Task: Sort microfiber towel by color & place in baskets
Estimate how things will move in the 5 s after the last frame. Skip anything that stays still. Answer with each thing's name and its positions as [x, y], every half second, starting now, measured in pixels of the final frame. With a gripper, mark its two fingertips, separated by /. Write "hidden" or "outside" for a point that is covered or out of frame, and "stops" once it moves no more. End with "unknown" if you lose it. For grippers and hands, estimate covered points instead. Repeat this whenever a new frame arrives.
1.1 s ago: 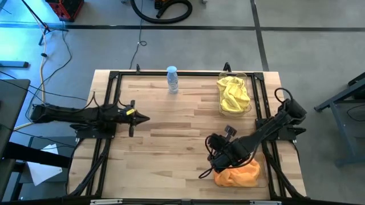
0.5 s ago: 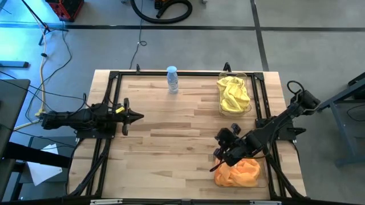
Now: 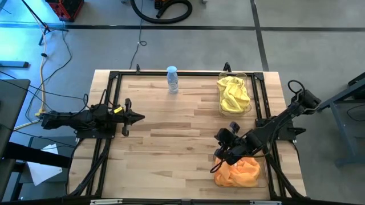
robot's right gripper: [215, 136]/[215, 136] [209, 134]/[209, 134] [212, 126]/[212, 126] [220, 123]/[220, 123] [227, 119]/[227, 119] [230, 120]/[230, 120] stops

